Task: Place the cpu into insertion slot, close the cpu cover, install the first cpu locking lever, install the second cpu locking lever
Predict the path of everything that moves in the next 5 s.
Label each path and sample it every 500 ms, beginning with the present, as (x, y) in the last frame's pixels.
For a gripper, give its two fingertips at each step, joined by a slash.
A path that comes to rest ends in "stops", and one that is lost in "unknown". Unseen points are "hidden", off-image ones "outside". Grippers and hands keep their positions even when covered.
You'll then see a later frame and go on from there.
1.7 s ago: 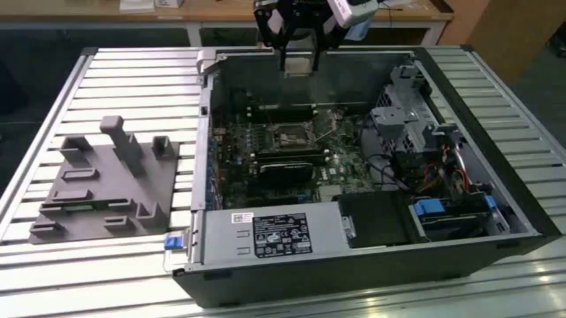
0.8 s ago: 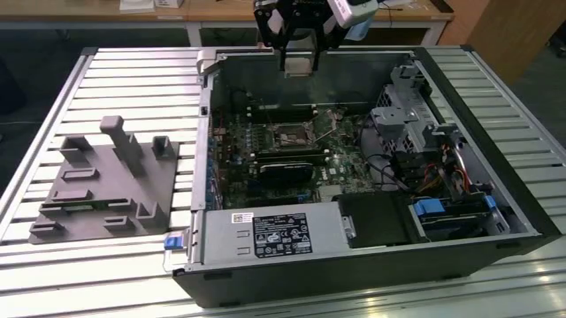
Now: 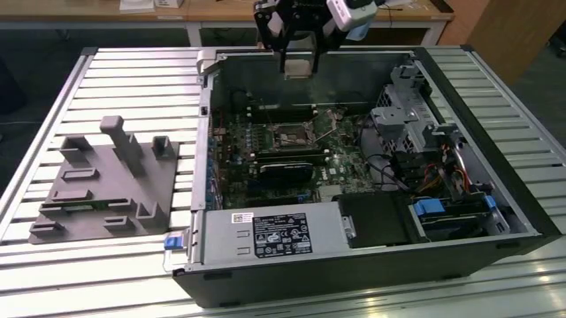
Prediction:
silver cpu chip: (297, 69) (297, 73) (296, 78) (296, 82) (296, 86) (296, 90) (295, 95) (294, 99) (294, 103) (294, 106) (294, 108)
gripper: (310, 76)/(284, 76) (310, 80)/(284, 80) (309, 84)/(284, 84) (308, 89)/(283, 89) (308, 93)/(283, 93) (307, 97)/(283, 97) (307, 101)/(283, 101) (306, 104)/(282, 105) (306, 108)/(282, 108) (305, 111)/(282, 111) (305, 113)/(282, 113)

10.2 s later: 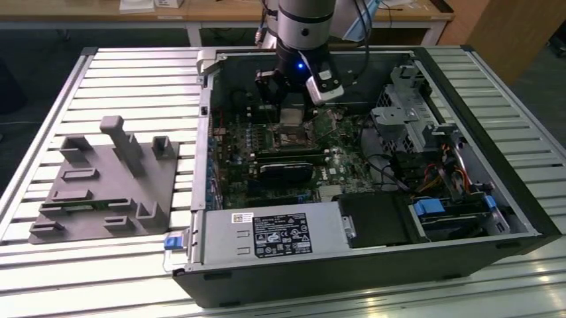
gripper: (302, 122)/(281, 121) (303, 123)/(281, 121) (304, 125)/(282, 121) (304, 126)/(283, 121) (305, 127)/(284, 121) (305, 128)/(285, 122) (305, 130)/(286, 122) stops

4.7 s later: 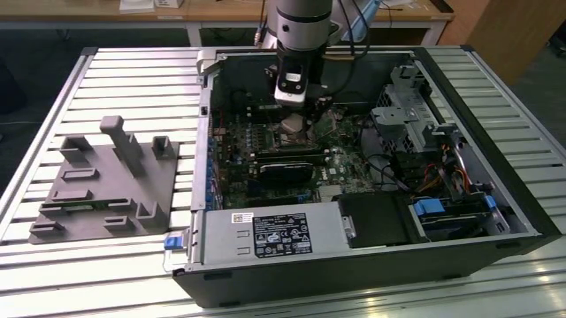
gripper: (305, 133)/(288, 123) (305, 135)/(289, 123) (304, 136)/(290, 124) (303, 137)/(290, 124) (302, 138)/(291, 124) (301, 139)/(292, 125) (300, 140)/(293, 125) stops

